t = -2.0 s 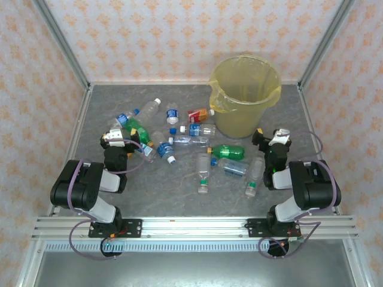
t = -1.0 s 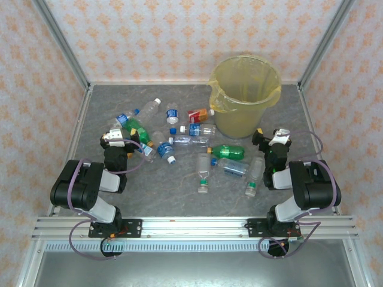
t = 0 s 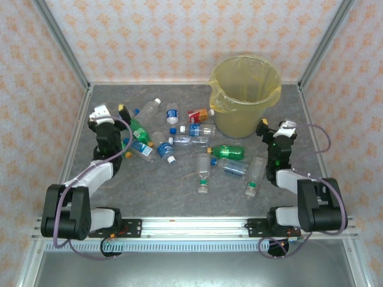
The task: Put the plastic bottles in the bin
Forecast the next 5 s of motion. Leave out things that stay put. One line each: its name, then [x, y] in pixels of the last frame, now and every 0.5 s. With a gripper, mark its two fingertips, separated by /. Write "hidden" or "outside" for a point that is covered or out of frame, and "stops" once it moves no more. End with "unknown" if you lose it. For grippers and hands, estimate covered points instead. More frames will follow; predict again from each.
clear bottle with green label: [254, 176] [254, 176] [254, 176] [254, 176] [254, 176] [253, 177] [253, 178] [259, 168] [272, 128] [270, 97] [259, 75]
robot's left gripper: [97, 115]/[119, 107] [102, 113]/[122, 103] [122, 127]/[139, 117] [145, 127]/[164, 120] [151, 122]/[171, 117] [154, 122]/[174, 117] [153, 121]/[173, 117] [154, 117]/[175, 112] [157, 105]/[178, 102] [153, 97]/[175, 94] [143, 92]/[165, 89]
robot's right gripper: [266, 120]/[286, 127] [287, 112]/[302, 127] [276, 125]/[291, 141] [256, 150]/[270, 162] [253, 164]/[265, 174] [251, 165]/[263, 175] [249, 167]/[261, 177] [256, 162]/[265, 171] [272, 118]/[282, 128] [276, 73]/[287, 83] [254, 59]/[266, 67]

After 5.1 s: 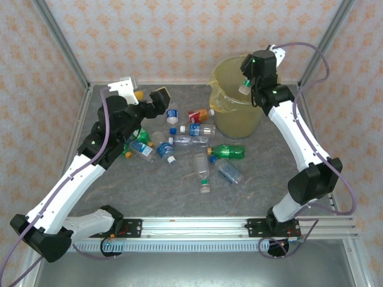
clear bottle with green label: [256, 71] [244, 100] hidden hidden hidden hidden hidden hidden hidden hidden hidden
robot's left gripper: [142, 92]/[164, 89] [140, 93]/[162, 90] [146, 94]/[168, 92] [158, 102]/[180, 100] [153, 113]/[175, 110] [139, 132]/[161, 129] [135, 145]/[156, 143] [137, 142]/[157, 141] [138, 142]/[158, 141] [139, 142]/[159, 141] [140, 140]/[161, 139]
robot's right gripper: [251, 60]/[264, 67] [245, 58]/[264, 69] [247, 57]/[269, 69] [235, 80]/[257, 89] [212, 109]/[234, 114] [192, 137]/[215, 141] [193, 157]/[213, 160] [190, 163]/[207, 164] [191, 163]/[209, 163] [194, 163]/[209, 162] [192, 168]/[208, 166]

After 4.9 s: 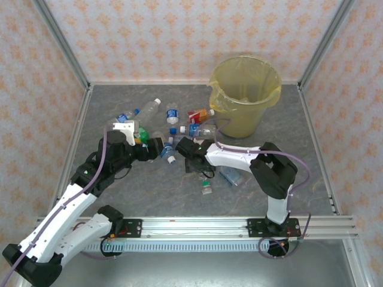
clear bottle with green label: [203, 173] [198, 167] [217, 122] [235, 85] [250, 78] hidden hidden hidden hidden hidden hidden
robot's left gripper: [140, 140]/[160, 139] [142, 135]/[162, 136] [143, 122]/[164, 123] [149, 116]/[167, 117] [160, 110]/[176, 112] [157, 108]/[174, 108] [159, 110]/[177, 110] [168, 121]/[185, 123] [166, 125]/[182, 128] [165, 127]/[181, 130] [163, 131]/[179, 134]
robot's right gripper: [192, 167]/[208, 166] [190, 161]/[202, 160] [192, 118]/[206, 121] [236, 65]/[248, 73] [255, 61]/[267, 70] [249, 63]/[267, 75] [247, 66]/[270, 79] [236, 110]/[261, 117] [229, 146]/[252, 152] [219, 166]/[242, 169] [218, 171]/[240, 172]

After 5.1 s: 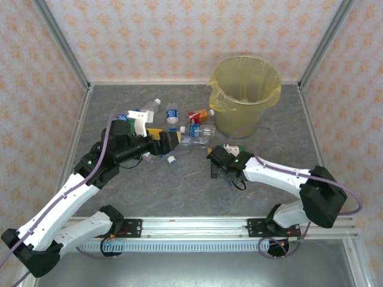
clear bottle with blue cap: [229, 172] [227, 172] [223, 171] [218, 169] [218, 140] [230, 104] hidden hidden hidden hidden hidden
robot's left gripper: [163, 131]/[179, 134] [163, 131]/[180, 134] [163, 131]/[180, 133] [163, 131]/[180, 133] [155, 126]/[173, 127] [148, 121]/[167, 121] [149, 120]/[169, 120] [150, 120]/[170, 120] [158, 122]/[177, 124] [169, 127]/[186, 131] [171, 129]/[188, 132]
robot's right gripper: [218, 171]/[240, 171] [216, 175]/[237, 174] [215, 177]/[231, 174] [212, 173]/[223, 171] [209, 139]/[221, 139] [225, 99]/[238, 103] [250, 75]/[262, 81] [248, 69]/[262, 76] [248, 72]/[269, 84] [267, 98]/[284, 116] [257, 132]/[266, 151]

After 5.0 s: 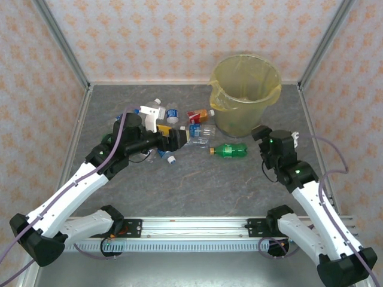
green bottle with yellow cap: [230, 150] [230, 150] [230, 150] [231, 150] [233, 149] [246, 143] [272, 115] [271, 96] [255, 90] [237, 114] [236, 114]
robot's left gripper: [171, 129]/[188, 132] [168, 128]/[185, 132] [166, 129]/[183, 132] [162, 129]/[179, 132] [161, 129]/[179, 132] [157, 127]/[176, 128] [160, 118]/[179, 118] [158, 119]/[176, 119] [151, 122]/[170, 121] [152, 127]/[172, 126] [153, 136]/[172, 133]
robot's right gripper: [257, 131]/[266, 150] [241, 144]/[245, 163] [234, 144]/[237, 161] [232, 144]/[235, 159] [234, 143]/[236, 154] [249, 138]/[251, 150] [279, 112]/[283, 123] [270, 77]/[279, 88] [258, 71]/[270, 83] [253, 69]/[272, 85] [254, 89]/[273, 104]

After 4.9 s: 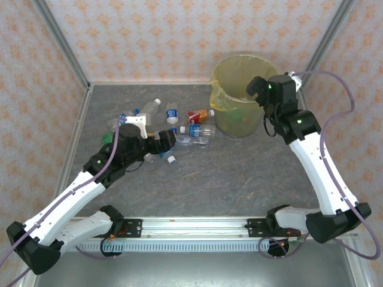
green bottle with yellow cap: [116, 145] [116, 145] [116, 145] [116, 145] [116, 145] [116, 145] [116, 145] [113, 140] [119, 115] [161, 79] [210, 62]
robot's left gripper: [153, 135]/[173, 133] [149, 143]/[168, 136] [144, 130]/[164, 120] [115, 130]/[132, 116] [102, 147]/[114, 134] [108, 150]/[120, 138] [110, 151]/[122, 141] [110, 146]/[118, 137] [109, 117]/[118, 108] [157, 77]/[168, 70] [210, 58]/[224, 56]
robot's right gripper: [256, 84]/[276, 99] [244, 98]/[265, 109] [234, 107]/[254, 113] [230, 105]/[249, 109] [218, 106]/[236, 109] [217, 107]/[235, 110] [218, 108]/[236, 111] [218, 108]/[236, 112] [222, 107]/[241, 111] [242, 100]/[263, 107] [255, 97]/[277, 106]

